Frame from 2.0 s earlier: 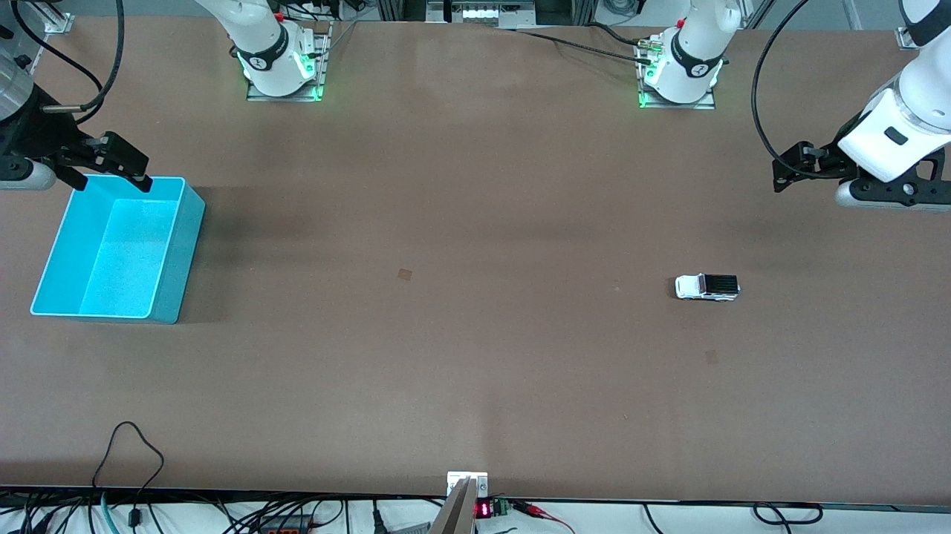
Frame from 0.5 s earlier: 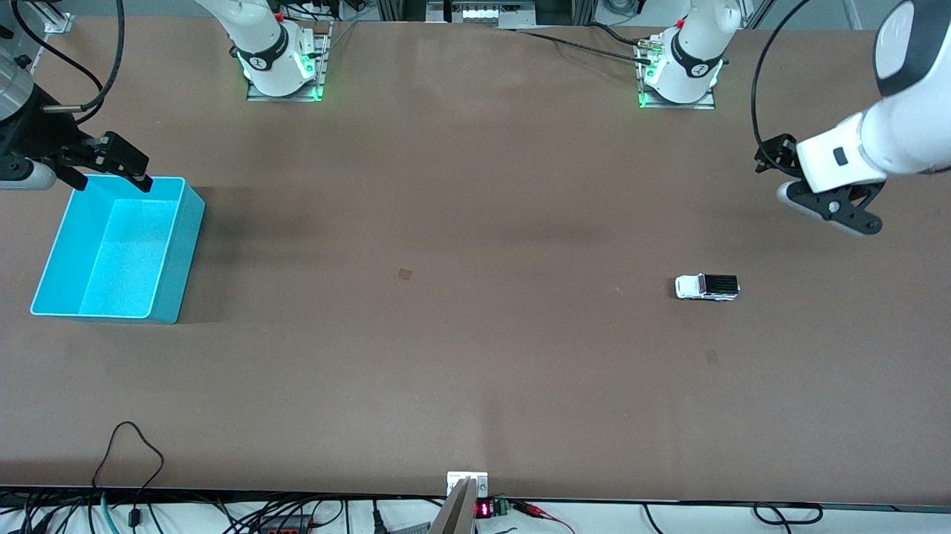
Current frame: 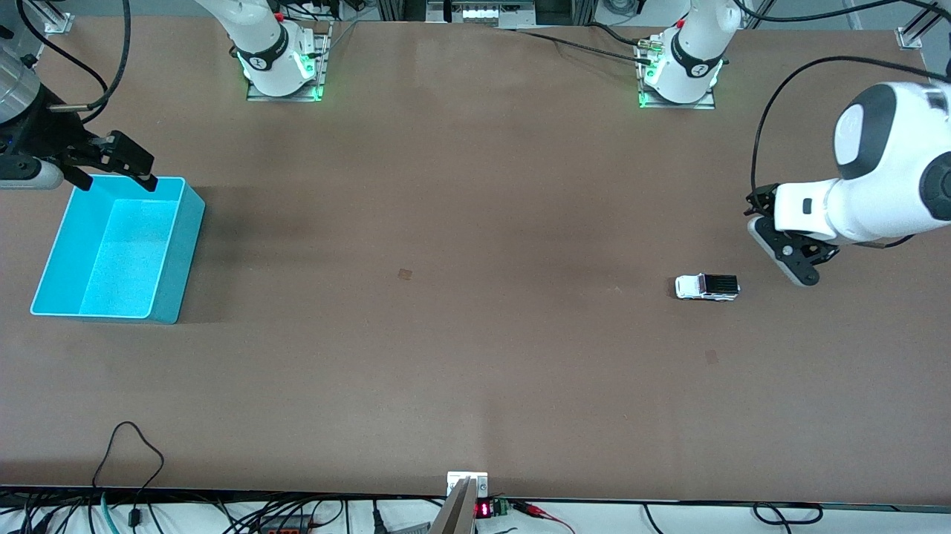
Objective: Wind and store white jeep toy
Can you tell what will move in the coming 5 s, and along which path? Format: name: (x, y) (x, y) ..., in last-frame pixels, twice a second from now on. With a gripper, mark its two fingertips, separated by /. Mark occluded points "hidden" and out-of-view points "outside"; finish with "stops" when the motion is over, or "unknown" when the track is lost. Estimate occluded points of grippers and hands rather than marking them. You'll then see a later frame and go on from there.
white toy jeep: (707, 286) (707, 286) (707, 286) (707, 286) (707, 286) (732, 287) (761, 288) (787, 288) (789, 287) (769, 287) (707, 286)
robot's left gripper: (750, 212)/(783, 249) (729, 244)/(744, 285) (718, 269)/(726, 307) (712, 267)/(717, 302) (711, 276)/(713, 296) (714, 276)/(715, 295) (763, 277)/(765, 297) (799, 277)/(802, 297) (802, 274)/(806, 297) (809, 263)/(813, 301) (821, 255)/(828, 297)

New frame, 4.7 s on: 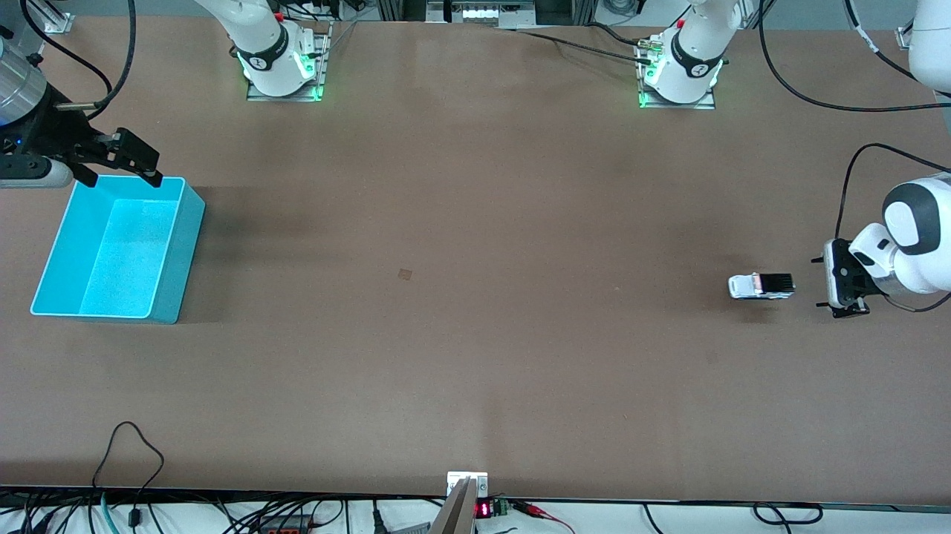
white toy jeep: (761, 286) (667, 286) (573, 286) (477, 286) (369, 285) (279, 284) (237, 283) (212, 283) stops
robot's left gripper: (815, 263)/(820, 303) (820, 246)/(830, 289) (804, 230)/(826, 270) (792, 216)/(834, 246) (779, 221)/(835, 236) (801, 210)/(863, 212) (798, 219)/(860, 222) (796, 218)/(857, 220) (791, 214)/(851, 217) (779, 205)/(839, 207) (780, 204)/(840, 206)
robot's right gripper: (97, 183)/(156, 183) (97, 183)/(156, 183) (102, 183)/(161, 183) (102, 183)/(161, 183) (102, 183)/(161, 183) (101, 183)/(160, 183) (107, 187)/(165, 187) (120, 216)/(173, 208) (154, 247)/(195, 223) (180, 290)/(205, 253) (193, 300)/(209, 262)

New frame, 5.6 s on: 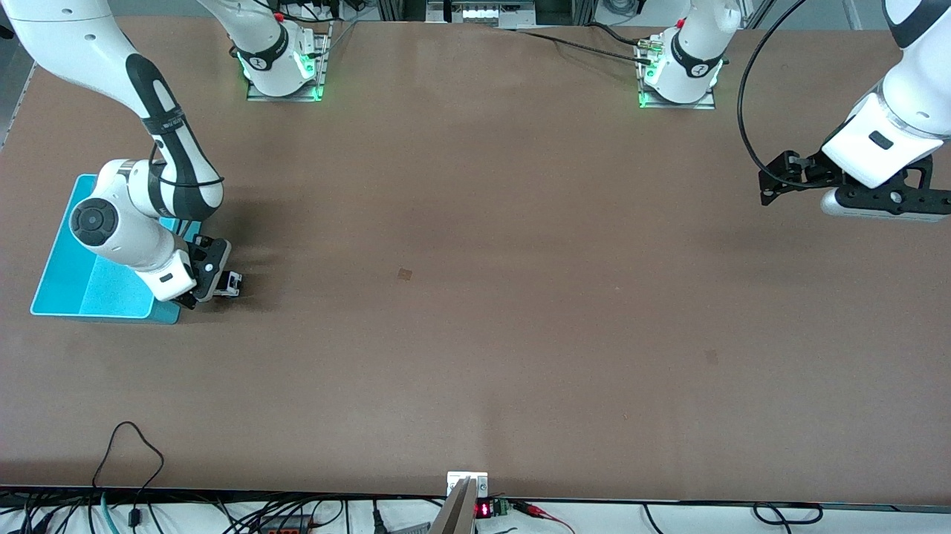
white toy jeep: (212, 283) (212, 283) (212, 292) (183, 297) (149, 287) (122, 261) (132, 247) (136, 245) stops
robot's right gripper: (204, 298)/(219, 262) (207, 295)/(216, 269) (208, 302)/(215, 282) (183, 320)/(194, 299) (128, 293)/(151, 277) (96, 260)/(121, 256) (114, 249)/(135, 249) (128, 245)/(148, 244) (116, 249)/(148, 249) (76, 260)/(123, 252) (64, 246)/(118, 237)

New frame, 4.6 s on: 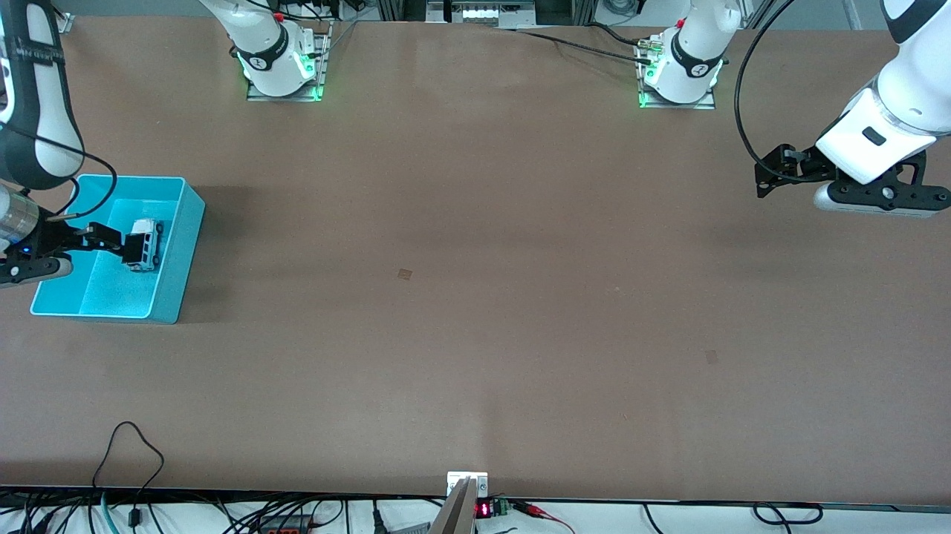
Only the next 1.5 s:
robot's right gripper: (72, 261)/(120, 252) (62, 241)/(117, 233) (69, 209)/(127, 203) (80, 186)/(138, 183)

